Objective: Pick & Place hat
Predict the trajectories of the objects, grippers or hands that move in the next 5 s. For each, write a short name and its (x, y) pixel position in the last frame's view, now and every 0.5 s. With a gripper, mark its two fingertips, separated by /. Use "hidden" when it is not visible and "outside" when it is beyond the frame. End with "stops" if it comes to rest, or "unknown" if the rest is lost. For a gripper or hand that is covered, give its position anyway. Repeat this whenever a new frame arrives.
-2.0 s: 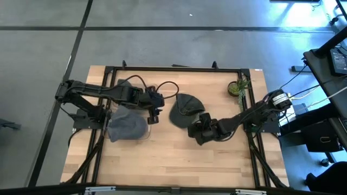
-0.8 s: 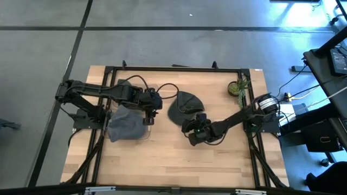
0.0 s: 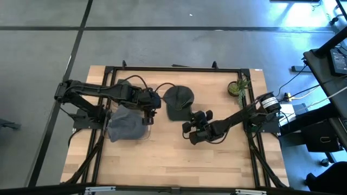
dark gray baseball cap: (179, 102) (182, 94) (181, 89) (180, 84) (179, 80) (179, 80) (177, 79) (171, 83) (166, 87) (162, 90) (162, 90)
robot's left gripper: (157, 107)/(157, 113) (159, 102)/(160, 108) (156, 89)/(160, 91) (158, 86)/(163, 88) (159, 75)/(164, 76) (162, 78)/(166, 79) (162, 81)/(166, 78) (162, 80)/(166, 77) (161, 77)/(165, 75) (161, 76)/(165, 73) (160, 75)/(164, 72)
robot's right gripper: (189, 113)/(190, 113) (194, 100)/(194, 100) (197, 97)/(197, 97) (196, 90)/(196, 89) (190, 85)/(190, 85) (190, 84)/(190, 84) (188, 82)/(188, 82) (183, 85)/(183, 85) (175, 93)/(175, 93) (172, 95)/(172, 95) (172, 95)/(172, 95)

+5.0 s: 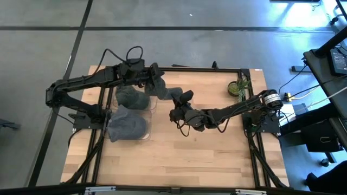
dark gray baseball cap: (162, 90) (162, 90) (164, 91) (160, 87) (147, 89) (139, 93) (136, 95) (135, 95) (134, 95) (133, 95) (131, 95)
robot's left gripper: (160, 75)/(164, 72) (165, 77)/(167, 76) (168, 82)/(168, 82) (164, 82)/(164, 82) (151, 84)/(151, 84) (147, 88)/(147, 88) (143, 89)/(143, 89) (133, 91)/(134, 91) (134, 95)/(135, 95) (128, 90)/(132, 93) (115, 88)/(120, 92)
robot's right gripper: (172, 95)/(172, 95) (172, 95)/(172, 95) (170, 98)/(171, 96) (165, 113)/(167, 107) (181, 117)/(184, 111) (190, 116)/(195, 111) (190, 115)/(195, 110) (191, 116)/(194, 111) (191, 116)/(194, 111) (191, 116)/(195, 111) (198, 116)/(202, 111)

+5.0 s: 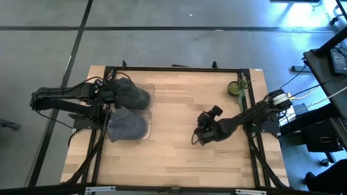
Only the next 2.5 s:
robot's left gripper: (115, 88)/(120, 92) (107, 92)/(112, 95) (127, 95)/(129, 100) (129, 102)/(129, 108) (135, 110)/(134, 116) (136, 112)/(135, 118)
robot's right gripper: (198, 116)/(202, 111) (203, 119)/(206, 113) (207, 124)/(208, 117) (214, 123)/(213, 116) (216, 120)/(215, 113) (216, 120)/(215, 113)

